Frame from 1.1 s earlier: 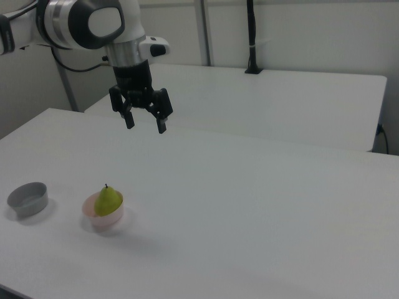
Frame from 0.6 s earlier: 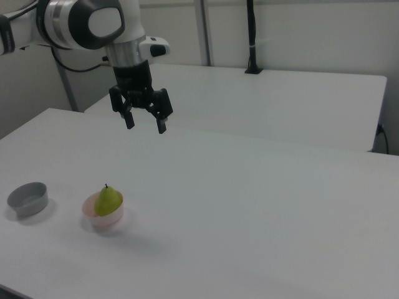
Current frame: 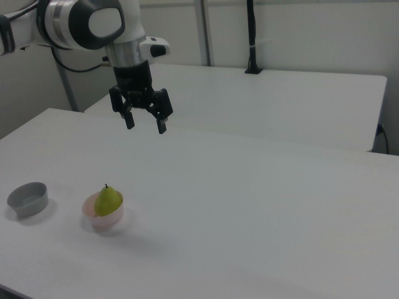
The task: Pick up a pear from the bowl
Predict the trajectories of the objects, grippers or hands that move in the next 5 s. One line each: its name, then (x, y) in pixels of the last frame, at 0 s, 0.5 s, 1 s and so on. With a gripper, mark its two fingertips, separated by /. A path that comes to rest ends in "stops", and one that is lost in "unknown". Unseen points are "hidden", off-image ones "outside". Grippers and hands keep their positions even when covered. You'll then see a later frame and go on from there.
green pear: (108, 202) (108, 202) (108, 202) (108, 202) (108, 202) (108, 202) (107, 202) (106, 202) (105, 193) (103, 173) (115, 170)
gripper: (162, 132)/(133, 128) (162, 132)/(133, 129) (137, 126)/(107, 125) (102, 136)/(71, 138) (108, 174)/(78, 176) (113, 191)/(84, 193) (114, 198)/(88, 200) (117, 203)/(93, 206) (117, 202)/(94, 205) (108, 171)/(85, 174) (138, 161)/(114, 162)

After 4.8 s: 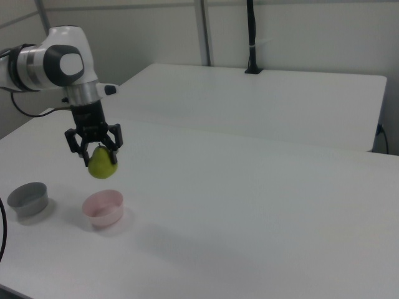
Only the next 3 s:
green pear: (102, 163) (129, 178) (156, 192) (177, 204) stops
gripper: (113, 164)/(90, 166) (172, 165)/(148, 165) (186, 187)/(163, 186) (188, 205)/(166, 205) (194, 183)/(166, 183) (183, 143)/(155, 140) unknown

